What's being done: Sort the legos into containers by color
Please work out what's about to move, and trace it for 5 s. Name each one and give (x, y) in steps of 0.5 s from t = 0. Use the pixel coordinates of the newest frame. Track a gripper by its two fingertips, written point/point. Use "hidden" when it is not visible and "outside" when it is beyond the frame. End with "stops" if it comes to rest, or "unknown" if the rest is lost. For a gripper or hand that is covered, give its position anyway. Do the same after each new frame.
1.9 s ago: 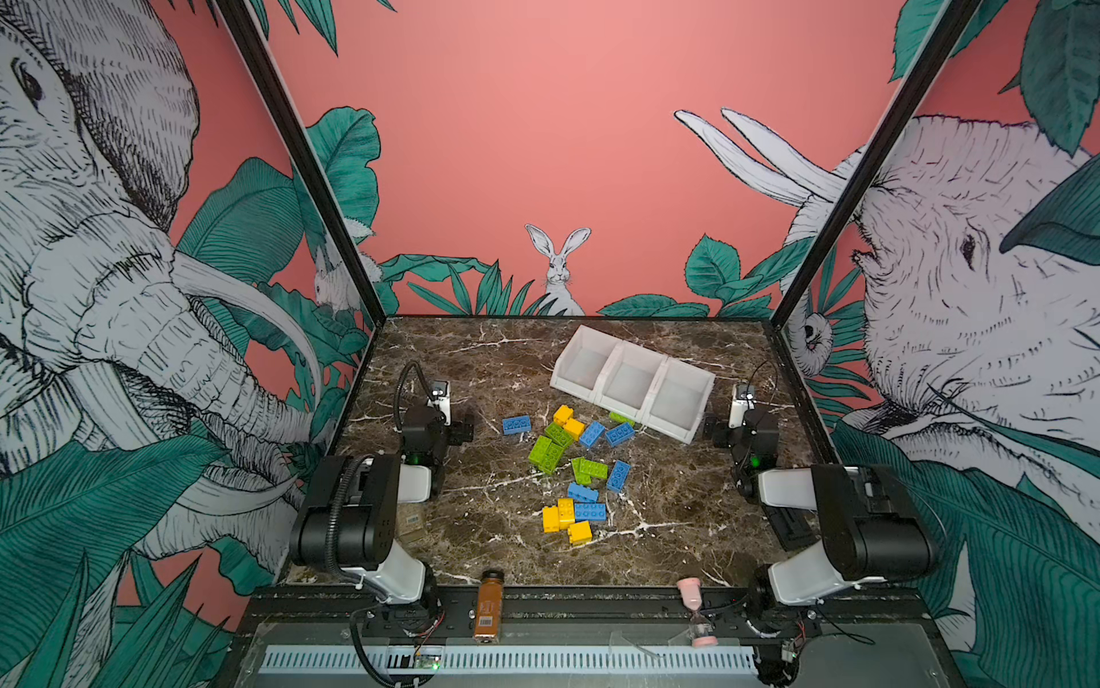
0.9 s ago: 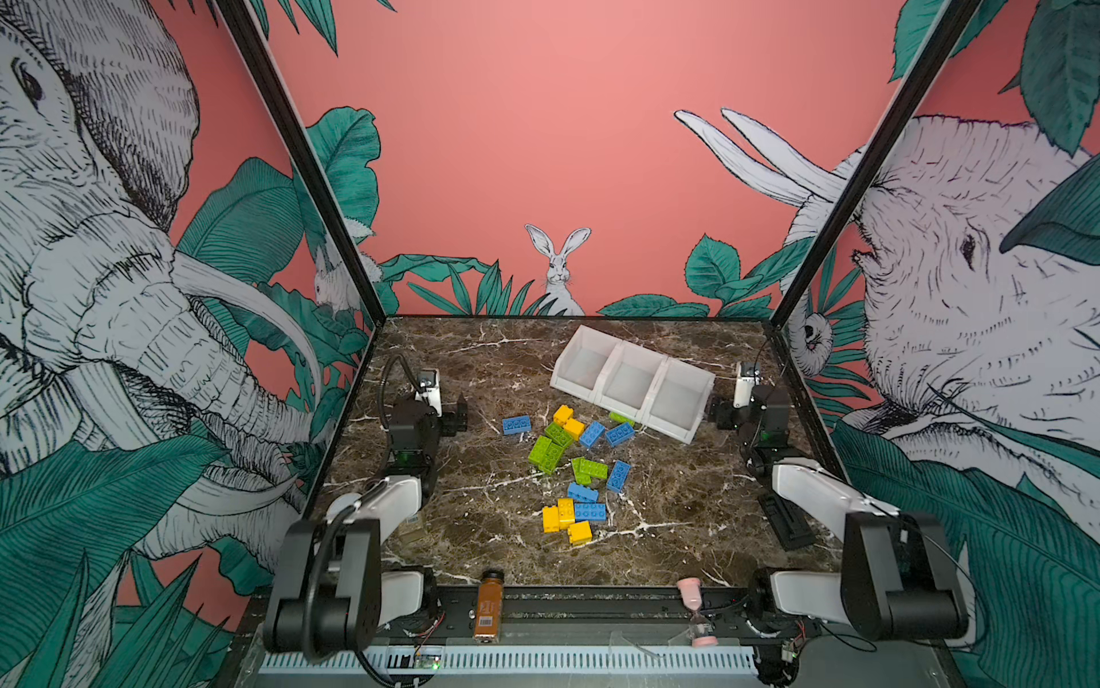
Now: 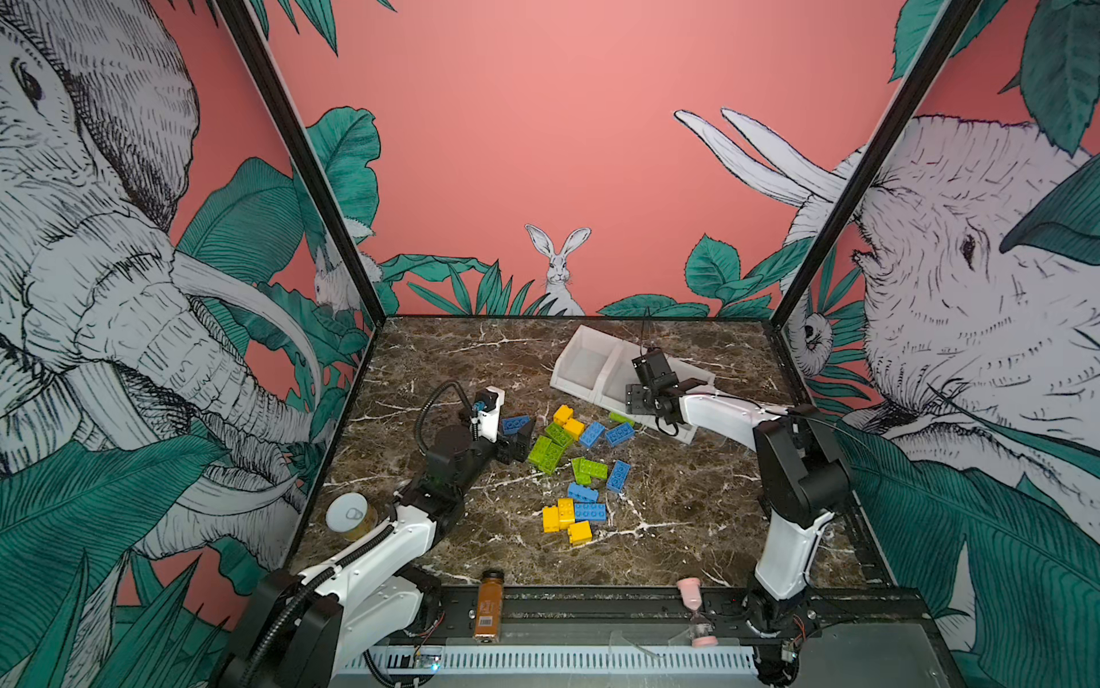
white three-compartment tray: (632, 382) (624, 377) (608, 373) (598, 390) (596, 377) stops
yellow lego brick: (574, 427) (574, 427) (576, 430) (586, 449) stops
yellow lego brick: (562, 415) (562, 415) (563, 419) (567, 442) stops
robot's right gripper: (632, 398)/(664, 398) (635, 381)/(649, 380) (625, 373)/(634, 371) (620, 390)/(628, 389) (614, 376)/(628, 375) (626, 389)/(661, 387) (611, 435)/(644, 432) (613, 438)/(647, 435) (637, 441)/(672, 439) (615, 435)/(643, 430) (618, 437)/(634, 434)

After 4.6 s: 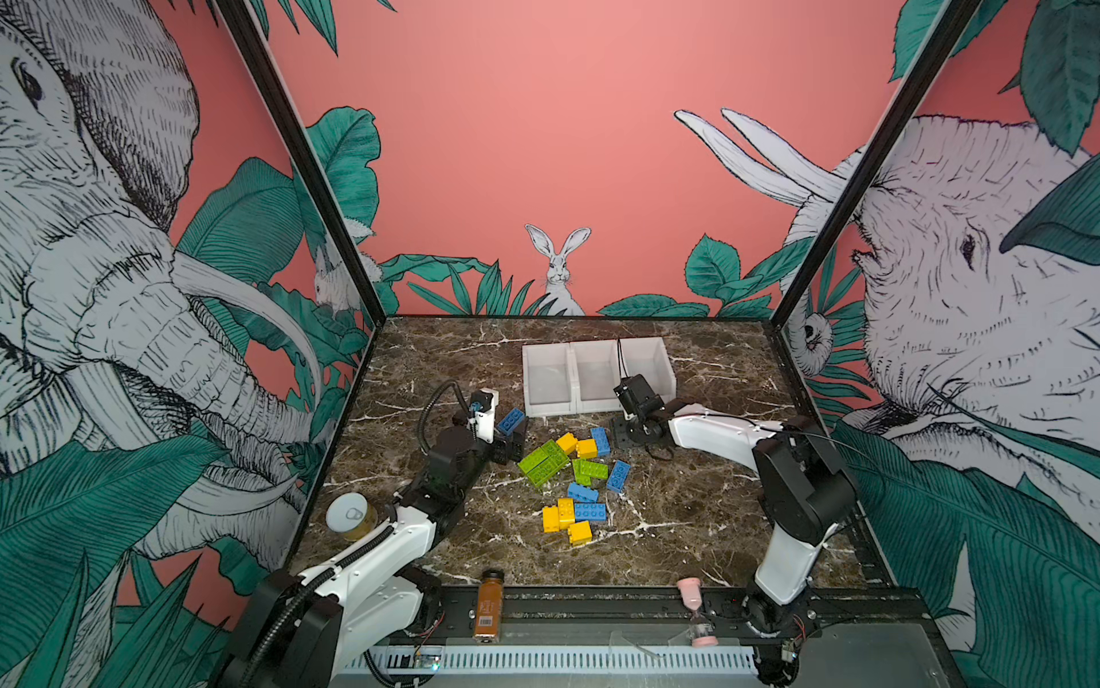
blue lego brick: (626, 430) (627, 430) hidden hidden hidden (636, 375) hidden hidden hidden hidden (636, 375)
robot's right gripper: (614, 435)/(640, 431) (619, 437)/(633, 434) (629, 422)/(641, 421) (644, 362)/(655, 361) (637, 371)/(647, 370) (636, 378)/(662, 375) (614, 424)/(647, 417) (608, 429)/(641, 421) (611, 431)/(640, 424) (617, 425)/(640, 420) (609, 377)/(634, 373)

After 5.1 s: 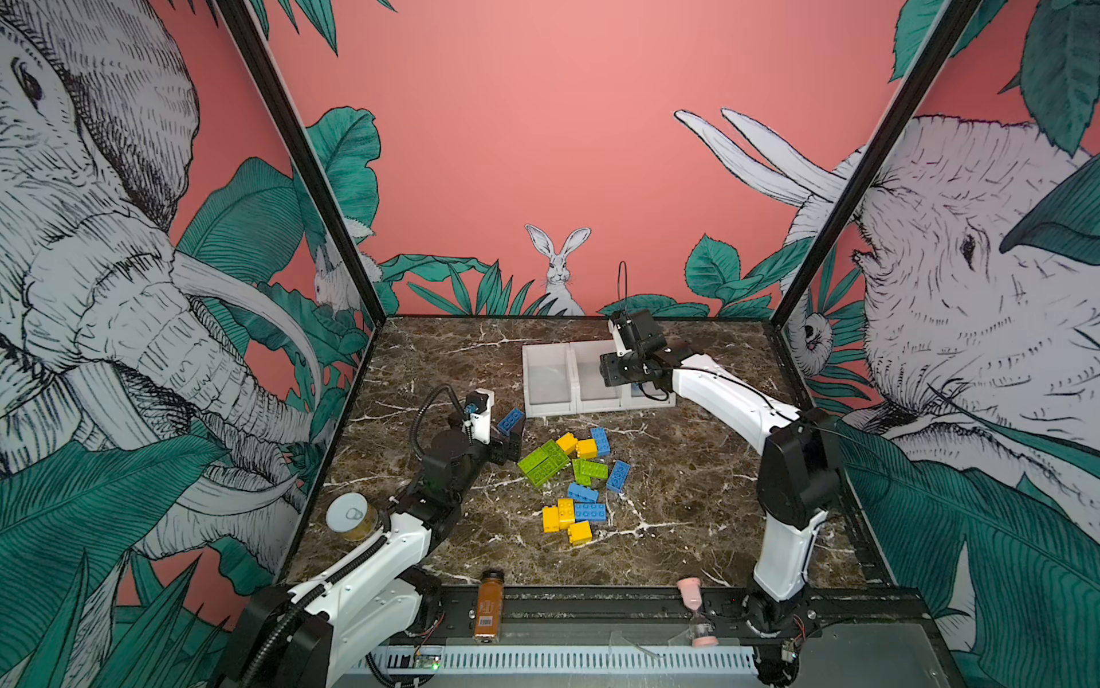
blue lego brick: (619, 475) (619, 475) (619, 475) (619, 475) (619, 475) (617, 476) (617, 476) (617, 477) (621, 482) (632, 483) (648, 435)
robot's right gripper: (603, 370)/(627, 365) (592, 362)/(614, 357) (585, 368)/(614, 361) (614, 420)/(640, 416) (610, 465)/(635, 464) (604, 466)/(629, 466) (607, 463)/(626, 462) (614, 459)/(637, 458) (615, 468)/(636, 466) (622, 466)/(635, 466) (637, 415)/(650, 414)

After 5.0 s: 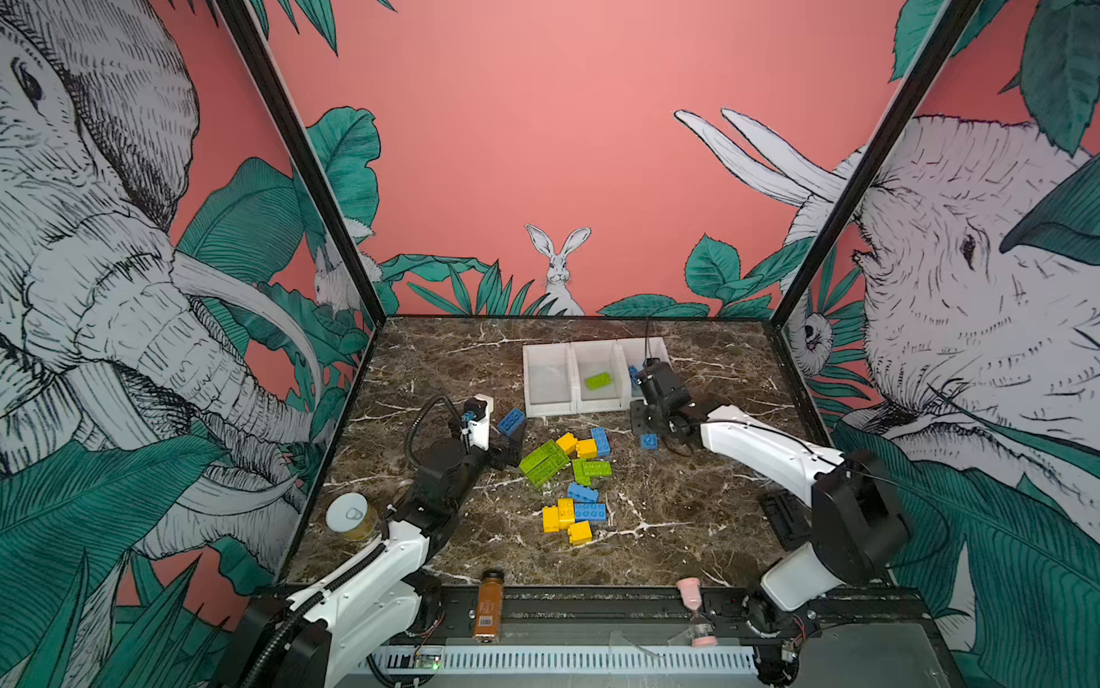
blue lego brick: (600, 442) (600, 442) (600, 442) (600, 442) (600, 442) (600, 439) (600, 439) (614, 423) (652, 381) (649, 357) (644, 363)
blue lego brick: (648, 435) (650, 368) stops
robot's right gripper: (637, 414)/(650, 414) (640, 351)/(652, 350) (632, 353)/(650, 353) (625, 375)/(651, 371) (605, 452)/(626, 444) (594, 452)/(613, 444) (595, 444)/(608, 440) (605, 440)/(617, 437) (651, 393)/(664, 392) (638, 359)/(650, 358) (630, 361)/(648, 359)

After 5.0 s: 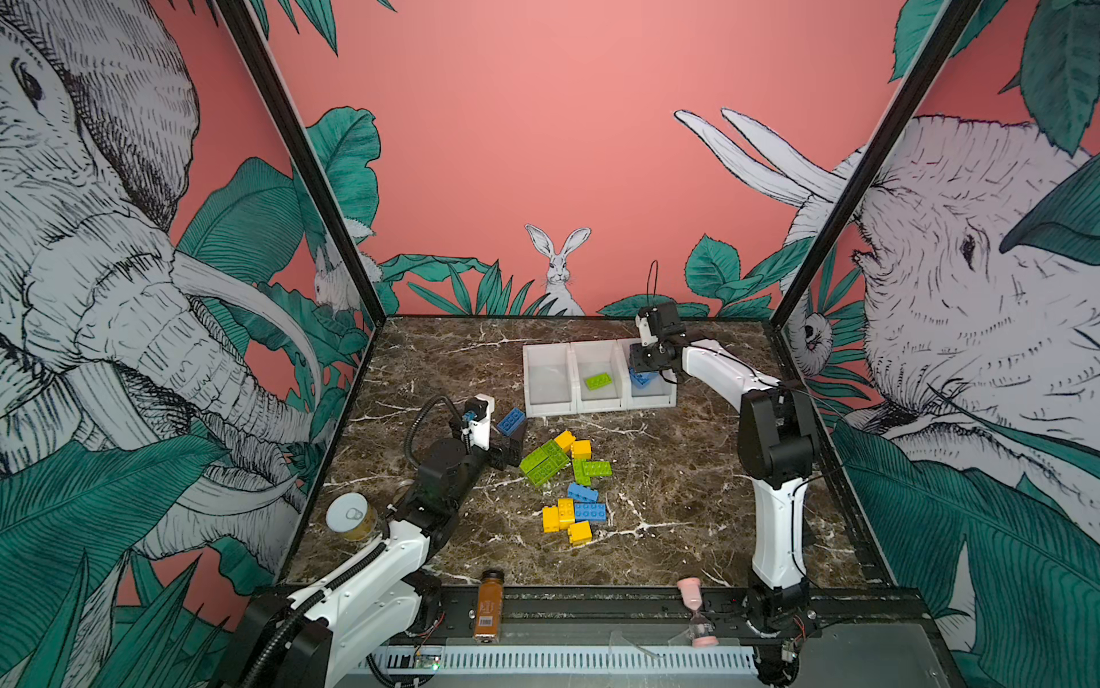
yellow lego brick: (581, 449) (581, 449) (581, 449) hidden hidden hidden hidden hidden hidden hidden (547, 387)
robot's right gripper: (631, 360)/(647, 359) (628, 370)/(656, 366) (576, 440)/(605, 431) (569, 443)/(596, 435) (569, 449)/(590, 443) (577, 440)/(594, 434) (557, 381)/(573, 376) (548, 370)/(563, 367) (541, 369)/(565, 365) (542, 377)/(570, 370) (558, 429)/(581, 419)

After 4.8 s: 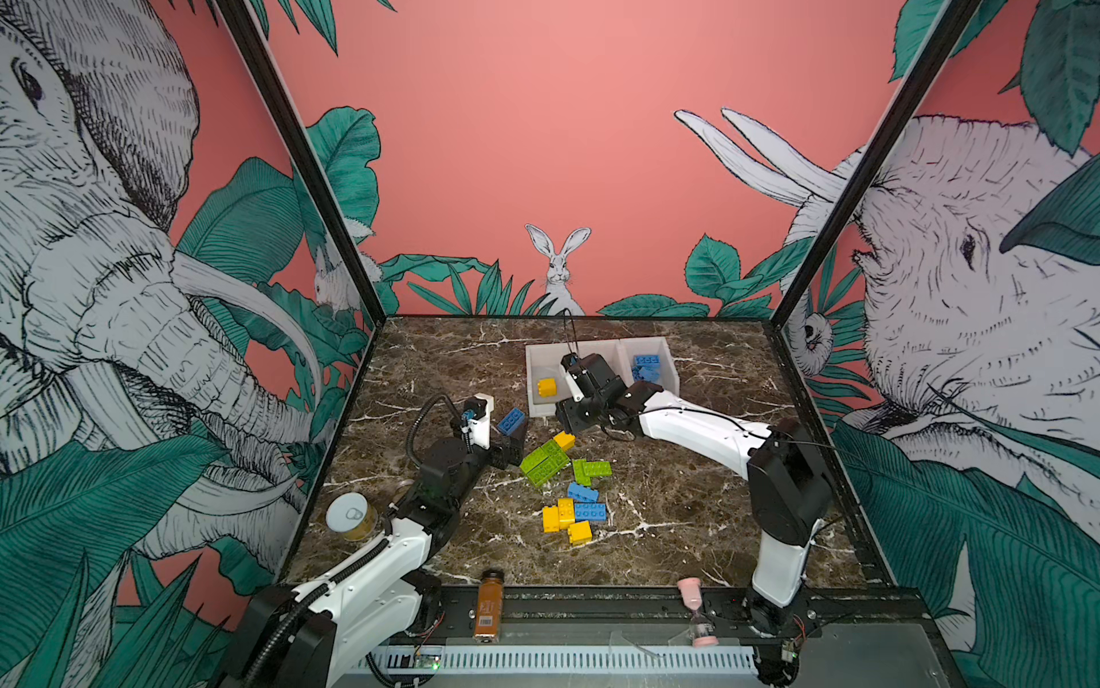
yellow lego brick: (564, 440) hidden hidden hidden hidden hidden hidden (541, 373) stops
robot's right gripper: (557, 415)/(581, 405) (554, 437)/(576, 427) (554, 440)/(575, 429) (560, 439)/(577, 431) (567, 435)/(582, 428) (560, 396)/(576, 390) (544, 367)/(559, 362) (539, 354)/(563, 348) (553, 404)/(578, 393) (550, 440)/(575, 427) (554, 447)/(575, 437)

